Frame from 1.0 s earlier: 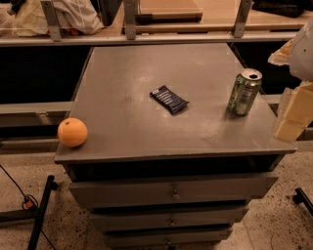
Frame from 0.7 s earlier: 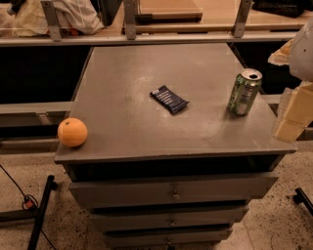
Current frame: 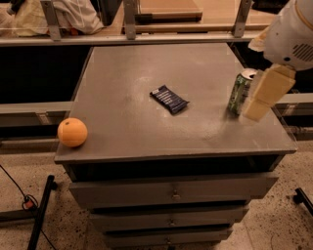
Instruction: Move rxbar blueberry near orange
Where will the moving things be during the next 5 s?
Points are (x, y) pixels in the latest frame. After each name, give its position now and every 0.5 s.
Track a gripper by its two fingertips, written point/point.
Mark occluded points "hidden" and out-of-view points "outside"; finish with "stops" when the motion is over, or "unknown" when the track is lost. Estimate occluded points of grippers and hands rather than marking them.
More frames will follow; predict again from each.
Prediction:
robot gripper with tan fingers: (246, 122)/(250, 46) (212, 96)/(227, 36) (186, 87)/(209, 38) (180, 94)/(206, 50) (174, 102)/(202, 62) (162, 101)/(190, 63) (159, 105)/(184, 69) (160, 110)/(181, 76) (161, 117)/(179, 83) (162, 116)/(174, 90) (162, 113)/(171, 92)

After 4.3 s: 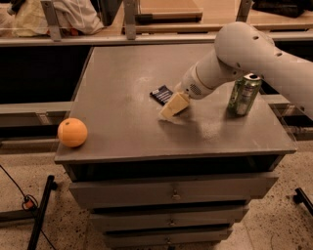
dark blue rxbar blueberry: (169, 100) (166, 100) (164, 101) (161, 98) (158, 87) (146, 94) (137, 101) (129, 106) (122, 112) (119, 117) (117, 121)
robot gripper with tan fingers: (161, 117)/(175, 89) (162, 114)/(172, 91) (162, 111)/(169, 94) (162, 105)/(167, 92) (161, 95)/(165, 81) (149, 101)/(152, 86) (141, 107)/(143, 91) (134, 113)/(133, 95) (127, 119)/(124, 101) (125, 124)/(121, 105) (123, 128)/(119, 108)

